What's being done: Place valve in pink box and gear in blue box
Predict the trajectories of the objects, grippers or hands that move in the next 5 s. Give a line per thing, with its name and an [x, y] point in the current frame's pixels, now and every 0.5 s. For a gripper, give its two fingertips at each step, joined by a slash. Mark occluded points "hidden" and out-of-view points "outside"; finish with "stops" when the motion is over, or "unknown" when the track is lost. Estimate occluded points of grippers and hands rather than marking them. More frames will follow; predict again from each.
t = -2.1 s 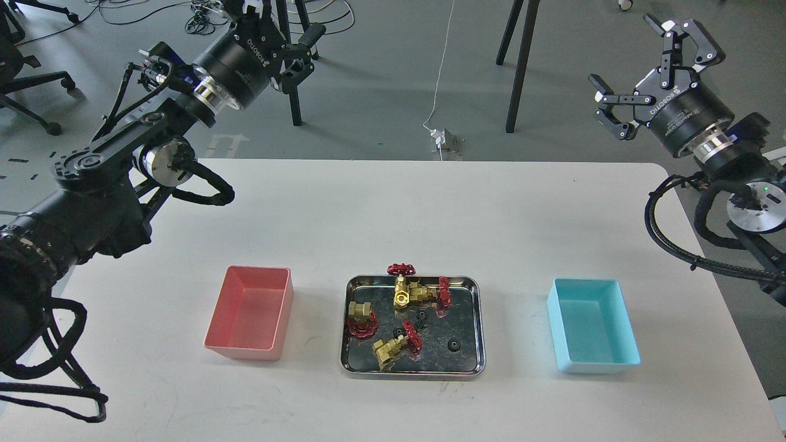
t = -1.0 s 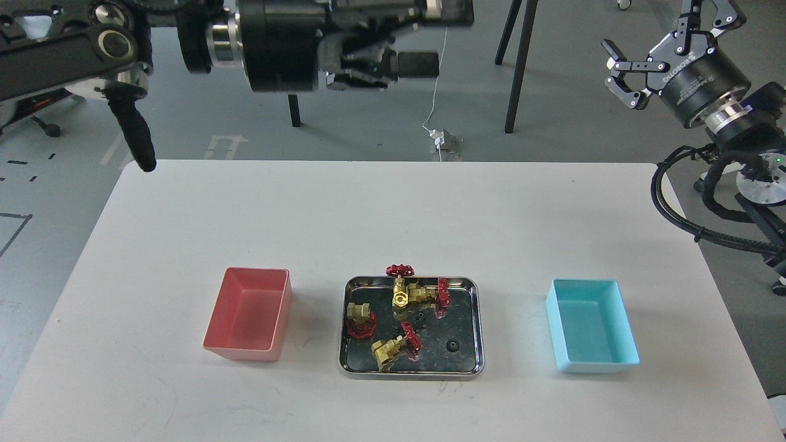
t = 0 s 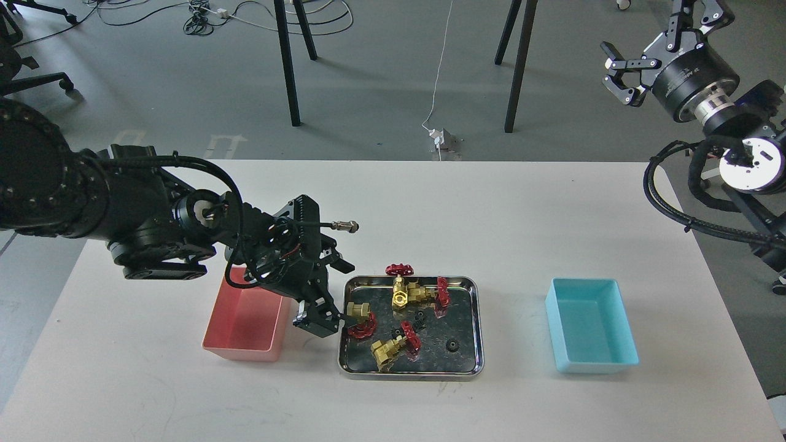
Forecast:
brass valve with red handwheel: [361, 320] [361, 320] [361, 320] [362, 308] [361, 285] [314, 274] [258, 292] [248, 313] [245, 318] stops
robot's left gripper: [346, 321]/[342, 272] [358, 329]/[352, 284] [362, 335]/[359, 305] [359, 322]/[358, 311] [358, 290]/[357, 285] [283, 233]/[281, 228] [235, 297]/[233, 292] [245, 319]/[240, 305] [252, 319]/[239, 285] [289, 51]/[275, 78] outside/[355, 41]
robot's right gripper: outside/[608, 39] outside/[618, 35] outside/[618, 40] outside/[616, 51] outside/[614, 54] outside outside outside outside [444, 131]/[480, 149] [450, 334]/[469, 299]

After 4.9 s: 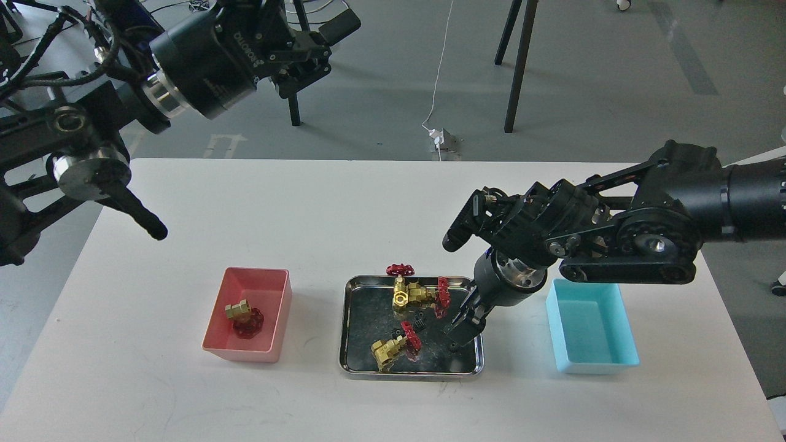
small black gear: [453, 345] hidden hidden hidden hidden hidden hidden hidden [442, 343] [569, 276] [582, 325]
robot's left gripper: outside/[353, 39] outside/[342, 31] outside/[343, 45] outside/[353, 55] outside/[352, 61] [329, 0]/[355, 68] [330, 8]/[355, 74] [330, 12]/[355, 78] [339, 18]/[364, 83] [367, 27]/[390, 92] [368, 29]/[391, 92]
robot's right gripper: [449, 328]/[472, 290] [449, 359]/[462, 328] [447, 357]/[460, 328] [448, 359]/[461, 334] [449, 355]/[461, 332] [444, 353]/[456, 332] [442, 356]/[452, 338] [444, 354]/[450, 345] [438, 334]/[442, 329] [566, 270]/[572, 268] [570, 318]/[611, 303]

